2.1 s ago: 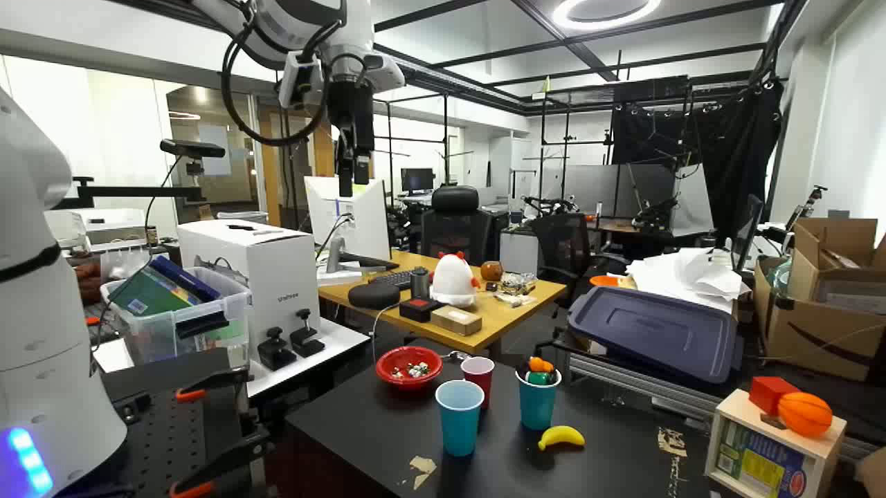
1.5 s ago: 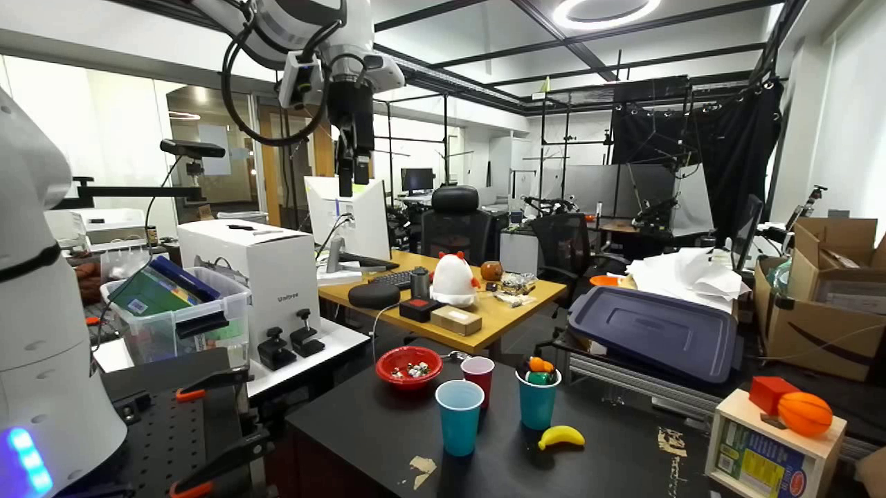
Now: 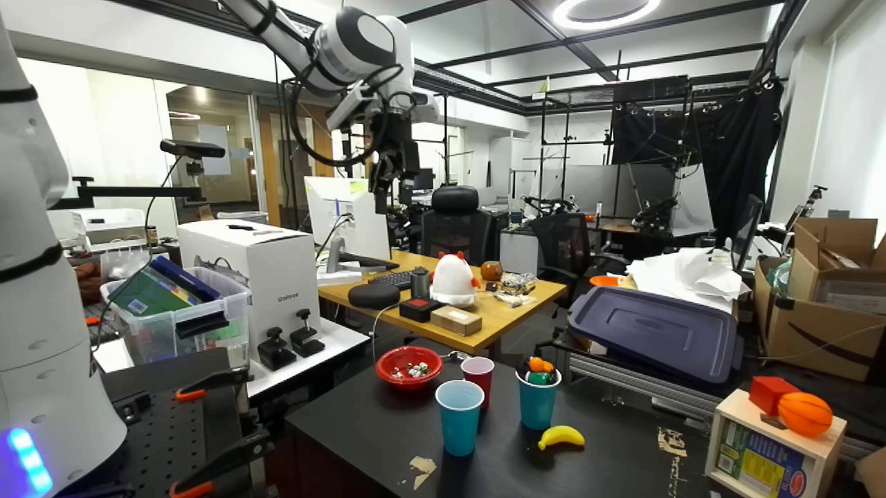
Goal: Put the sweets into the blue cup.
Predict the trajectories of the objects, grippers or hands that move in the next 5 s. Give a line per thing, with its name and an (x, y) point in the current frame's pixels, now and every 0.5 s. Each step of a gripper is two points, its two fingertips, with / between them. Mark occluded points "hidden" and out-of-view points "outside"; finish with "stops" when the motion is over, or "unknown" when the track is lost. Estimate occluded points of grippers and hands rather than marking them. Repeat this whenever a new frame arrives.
gripper: (406, 204)/(383, 213) (427, 244)/(401, 244) (438, 288)/(411, 283) (445, 327)/(421, 321) (438, 348)/(415, 341) (428, 356)/(407, 346) (419, 373)/(401, 360) (425, 369)/(407, 356) (425, 369)/(408, 355) (421, 368)/(404, 354) (426, 376)/(406, 361)

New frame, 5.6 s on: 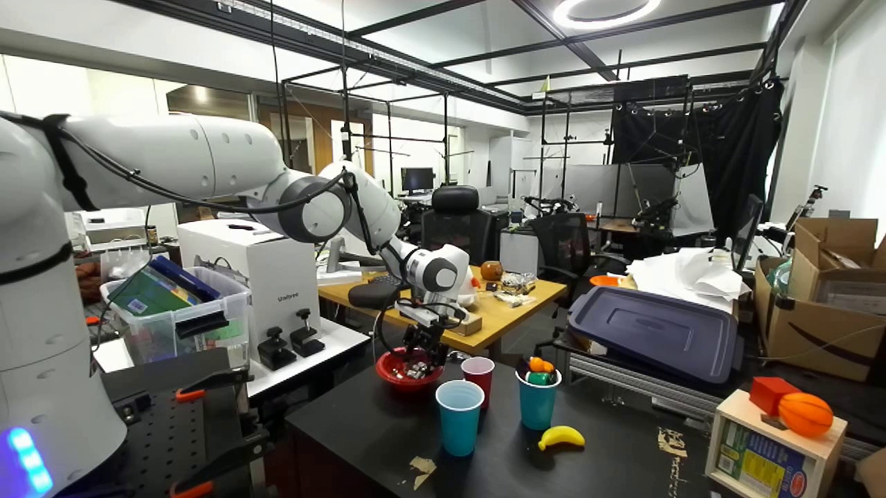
green and white wrapped sweet: (417, 372) (417, 372) (417, 372) (417, 371) (422, 369) (428, 346) (436, 333) (446, 326) (444, 346) (440, 365) (441, 368)
gripper: (428, 376)/(408, 362) (428, 375)/(407, 361) (427, 377)/(409, 367) (423, 376)/(417, 372) (428, 370)/(424, 368) (435, 346)/(431, 344) (437, 331)/(432, 329) (453, 326)/(448, 324) (453, 346)/(449, 345) (448, 371)/(444, 369) (451, 373)/(447, 371)

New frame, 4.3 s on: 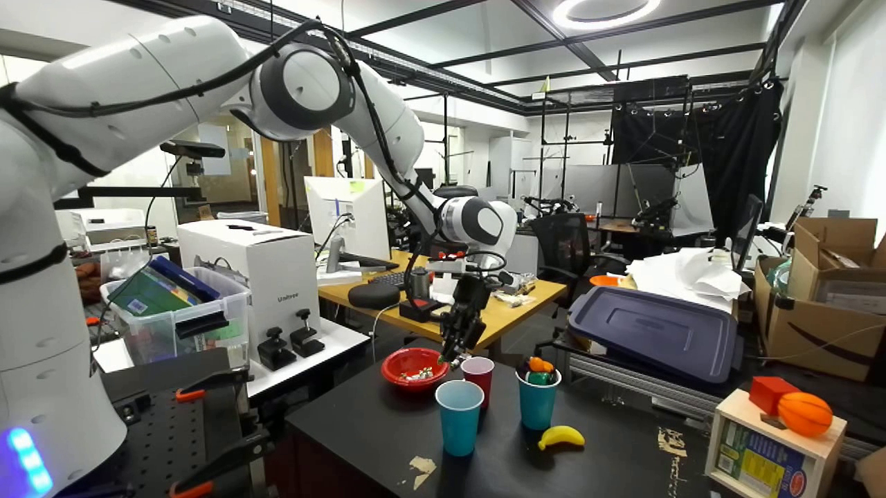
gripper: (449, 362)/(445, 361) (448, 374)/(444, 372) (453, 369)/(449, 367) (457, 349)/(453, 348) (447, 357)/(443, 356) (448, 365)/(445, 364) (462, 361)/(450, 359) (468, 303)/(447, 304) (446, 262)/(422, 266) (445, 255)/(420, 259) (451, 221)/(423, 226)

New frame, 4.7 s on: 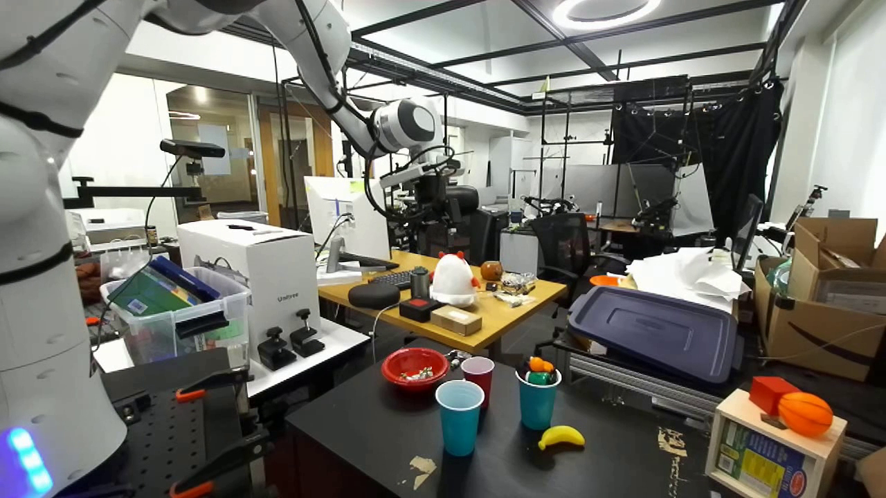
gripper: (450, 246)/(424, 250) (449, 210)/(420, 215) (447, 191)/(419, 196) stops

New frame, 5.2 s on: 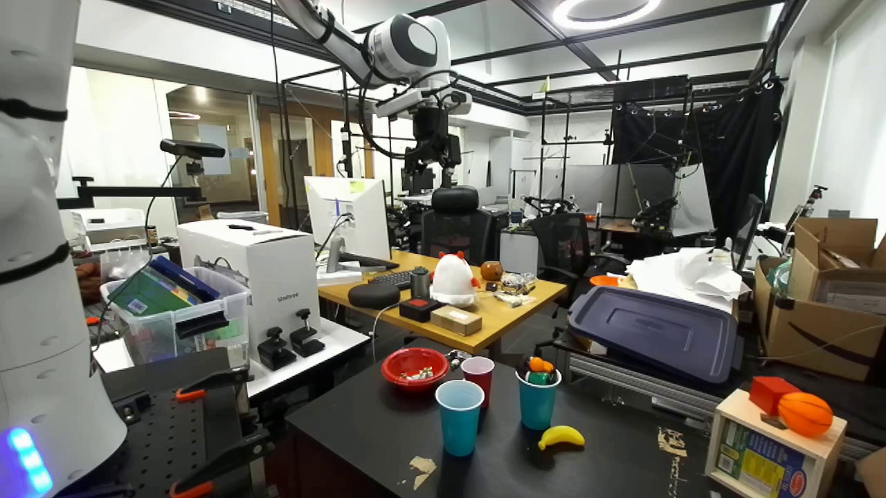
gripper: (447, 188)/(419, 192) (447, 188)/(419, 192) (447, 188)/(419, 192) (447, 188)/(419, 193) (445, 199)/(418, 200) (448, 229)/(423, 227) (439, 267)/(417, 261) (432, 302)/(409, 293) (423, 321)/(402, 311) (419, 351)/(398, 338) (420, 364)/(399, 350)

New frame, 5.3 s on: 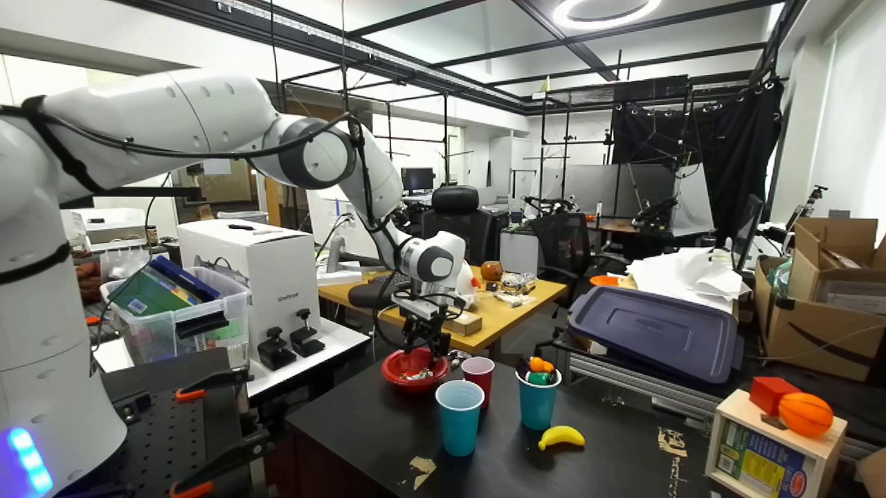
white wrapped sweet: (424, 373) (424, 373) (424, 373) (424, 373) (423, 373) (420, 374) (420, 373) (427, 361) (424, 335) (430, 308) (442, 286)
gripper: (431, 368)/(409, 354) (430, 372)/(407, 356) (423, 370)/(399, 354) (430, 376)/(405, 362) (432, 379)/(406, 366) (427, 378)/(415, 372) (424, 373)/(424, 373) (431, 357)/(430, 357) (426, 332)/(426, 331) (436, 303)/(436, 302) (449, 275)/(448, 275)

